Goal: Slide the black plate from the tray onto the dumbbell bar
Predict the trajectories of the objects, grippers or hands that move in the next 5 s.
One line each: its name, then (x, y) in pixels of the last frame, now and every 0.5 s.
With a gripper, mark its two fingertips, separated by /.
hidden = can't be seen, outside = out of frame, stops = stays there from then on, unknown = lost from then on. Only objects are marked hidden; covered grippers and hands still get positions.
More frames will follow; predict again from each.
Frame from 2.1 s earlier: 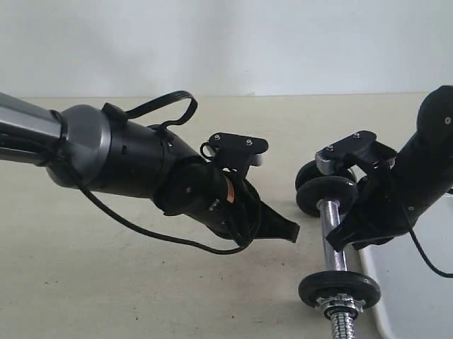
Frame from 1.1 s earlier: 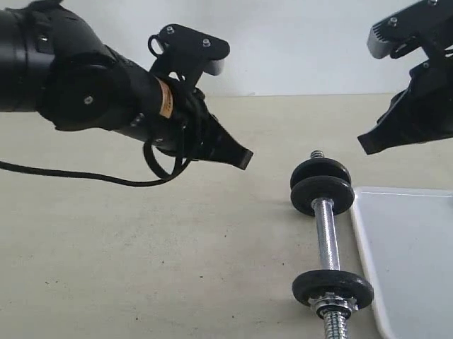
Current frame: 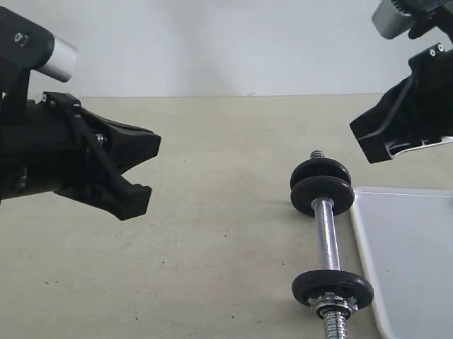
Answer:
robot's left gripper: (149, 148)/(152, 150) (121, 133)/(124, 136) (63, 108)/(66, 109) outside outside outside outside outside outside outside outside
robot's right gripper: (355, 131)/(355, 130) (353, 120)/(354, 119) (355, 107)/(355, 107) (355, 102)/(356, 102) (357, 88)/(357, 87) (366, 47)/(367, 46) (368, 41)/(368, 41) (369, 37)/(370, 37) outside outside outside

